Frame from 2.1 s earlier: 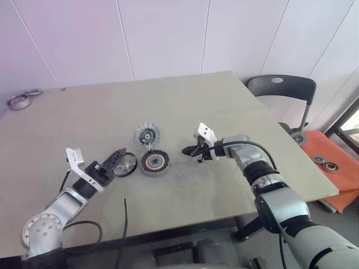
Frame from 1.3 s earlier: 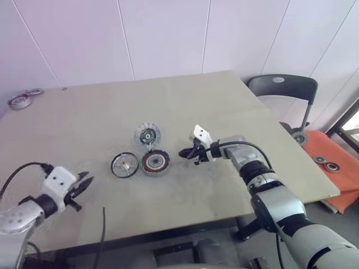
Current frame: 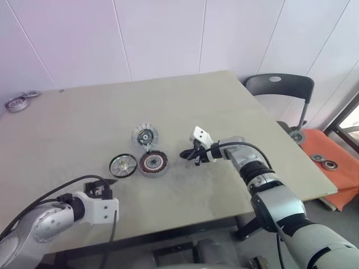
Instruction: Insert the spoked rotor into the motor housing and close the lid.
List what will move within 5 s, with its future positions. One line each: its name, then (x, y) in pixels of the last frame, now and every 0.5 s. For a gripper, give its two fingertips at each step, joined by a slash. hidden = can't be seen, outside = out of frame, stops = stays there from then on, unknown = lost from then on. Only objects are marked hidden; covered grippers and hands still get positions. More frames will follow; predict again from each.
spoked rotor: (123, 166) (114, 169) (116, 168) (119, 164) (124, 160) (127, 158) (128, 158) (128, 158) (128, 158) (128, 158) (127, 156)
silver motor lid: (145, 137) (135, 139) (137, 138) (139, 138) (141, 137) (144, 136) stops
left gripper: (117, 180)/(114, 194) (102, 187)/(103, 203) (91, 171)/(99, 187) (100, 157)/(112, 174) (110, 150)/(123, 165) (113, 163)/(127, 169) (114, 160)/(116, 165) (119, 155)/(121, 159) (119, 158)/(121, 163) (120, 160)/(121, 164) (121, 161)/(123, 164)

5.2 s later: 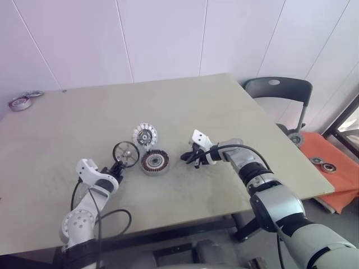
spoked rotor: (126, 155) (126, 156) (117, 150) (134, 144) (141, 138) (150, 129) (152, 124) (150, 122) (149, 119) (154, 118) (160, 112)
silver motor lid: (145, 136) (144, 136) (144, 136) (143, 136) (144, 136) (147, 136) (147, 136) (146, 137) (146, 136) (148, 136) (153, 135)
left gripper: (121, 161)/(123, 164) (121, 162)/(123, 165) (105, 150)/(108, 153) (125, 135)/(128, 138) (133, 127)/(136, 130) (140, 119)/(143, 120) (141, 115)/(145, 116) (139, 113)/(143, 114) (137, 110)/(141, 112) (143, 110)/(147, 112) (150, 104)/(154, 105)
right gripper: (181, 156)/(181, 159) (180, 156)/(180, 159) (180, 156)/(180, 158) (179, 155)/(179, 158) (179, 153)/(179, 155) (175, 142)/(175, 144) (177, 132)/(177, 134) (185, 134)/(184, 137) (195, 129)/(192, 140) (190, 105)/(185, 118) (185, 111)/(180, 123)

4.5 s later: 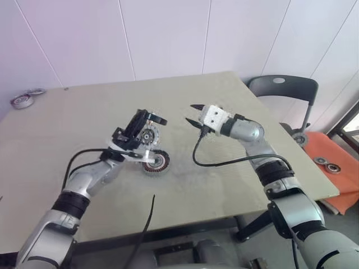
spoked rotor: (154, 118) (160, 112) (170, 113) (174, 115) (178, 117) (173, 113) (168, 109) (165, 114) (167, 120) (173, 126) (179, 127)
left gripper: (143, 110)/(147, 112) (150, 104)/(154, 105) (160, 105)/(164, 106) (164, 106)/(167, 107) (167, 107)/(171, 108) (162, 104)/(166, 106) (156, 101)/(159, 105) (160, 109)/(163, 113) (162, 117)/(165, 120) (158, 103)/(160, 106) (130, 96)/(132, 99)
right gripper: (190, 105)/(185, 118) (185, 111)/(180, 123) (182, 113)/(178, 125) (180, 113)/(176, 123) (178, 114)/(174, 120) (175, 107)/(173, 114) (172, 100)/(171, 106) (172, 108)/(171, 114) (175, 115)/(174, 122) (180, 121)/(179, 127) (186, 121)/(185, 128)

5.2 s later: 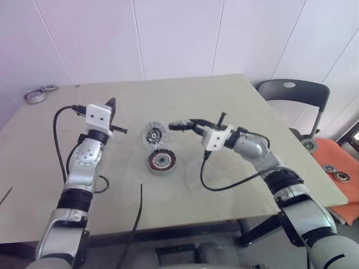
spoked rotor: (182, 126) (168, 138) (154, 149) (151, 155) (154, 152) (153, 155) stops
silver motor lid: (154, 135) (149, 136) stops
left gripper: (113, 98)/(115, 100) (130, 125)/(131, 127) (130, 128)/(131, 130) (125, 125)/(126, 127) (124, 124)/(125, 126) (122, 122)/(123, 124) (122, 122)/(123, 125) (123, 123)/(123, 126) (123, 125)/(124, 127) stops
right gripper: (190, 119)/(188, 127) (177, 131)/(178, 139) (163, 142)/(164, 150) (158, 149)/(159, 156) (160, 146)/(160, 154) (159, 148)/(160, 156) (157, 149)/(158, 157) stops

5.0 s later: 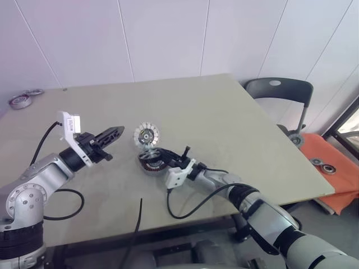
spoked rotor: (151, 155) (153, 158) (154, 160) (155, 163) stops
silver motor lid: (146, 136) (145, 137) (141, 140) stops
right gripper: (156, 148)/(158, 156) (158, 145)/(160, 161) (165, 144)/(164, 157) (181, 140)/(180, 151) (160, 128)/(158, 134) (153, 152)/(152, 155) (152, 155)/(152, 158) (151, 158)/(151, 160) (148, 156)/(148, 158) (146, 147)/(146, 150) (148, 159)/(148, 161)

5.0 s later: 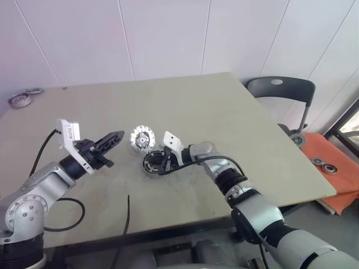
left gripper: (123, 131)/(125, 133) (125, 131)/(125, 133) (124, 176)/(125, 178) (124, 186)/(125, 188) (125, 184)/(126, 186) (126, 182)/(126, 184) (125, 185)/(126, 187) (128, 185)/(128, 187) (128, 191)/(129, 193) stops
right gripper: (148, 159)/(148, 161) (145, 158)/(145, 160) (147, 161)/(147, 163) (151, 159)/(151, 161) (156, 156)/(156, 158) (160, 154)/(161, 156) (164, 160)/(165, 162) (162, 163)/(164, 164) (160, 162)/(161, 163) (163, 164)/(165, 166) (162, 164)/(164, 166)

